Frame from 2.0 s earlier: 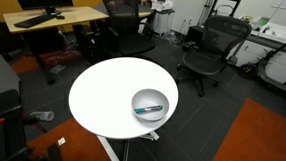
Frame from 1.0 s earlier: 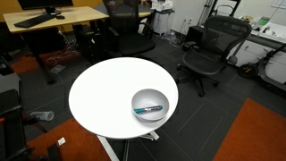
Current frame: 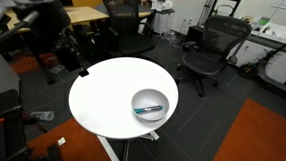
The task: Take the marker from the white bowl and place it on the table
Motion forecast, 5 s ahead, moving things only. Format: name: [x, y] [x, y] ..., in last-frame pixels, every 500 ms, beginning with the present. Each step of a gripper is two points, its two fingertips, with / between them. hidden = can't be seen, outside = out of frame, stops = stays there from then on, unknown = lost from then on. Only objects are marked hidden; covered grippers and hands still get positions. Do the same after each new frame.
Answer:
teal marker: [148, 109] [148, 109] [148, 109] [148, 109] [148, 109] [148, 109] [148, 109] [148, 109] [148, 108] [150, 106] [151, 97]
gripper: [86, 74]/[81, 56] [116, 82]/[110, 66] [133, 93]/[125, 77] [144, 102]/[136, 86] [151, 105]/[142, 90] [152, 109]/[145, 95] [154, 113]/[148, 98] [153, 114]/[148, 101] [152, 112]/[150, 107] [153, 110]/[152, 107] [157, 101]/[156, 98]

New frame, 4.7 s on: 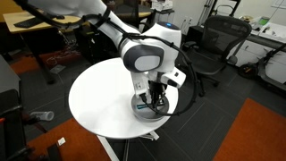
teal marker: [151, 105] [150, 93] [144, 83] [126, 78] [112, 79] [105, 84] [103, 89] [101, 95] [101, 98] [102, 99] [103, 100]
gripper: [155, 108]/[153, 105] [157, 97]/[156, 94] [150, 85]/[148, 82] [132, 78]/[130, 76] [117, 81]/[115, 79] [109, 82]/[108, 80] [107, 89]/[105, 87] [104, 92]/[102, 91] [108, 94]/[100, 90] [113, 91]/[100, 84] [113, 83]/[100, 77]

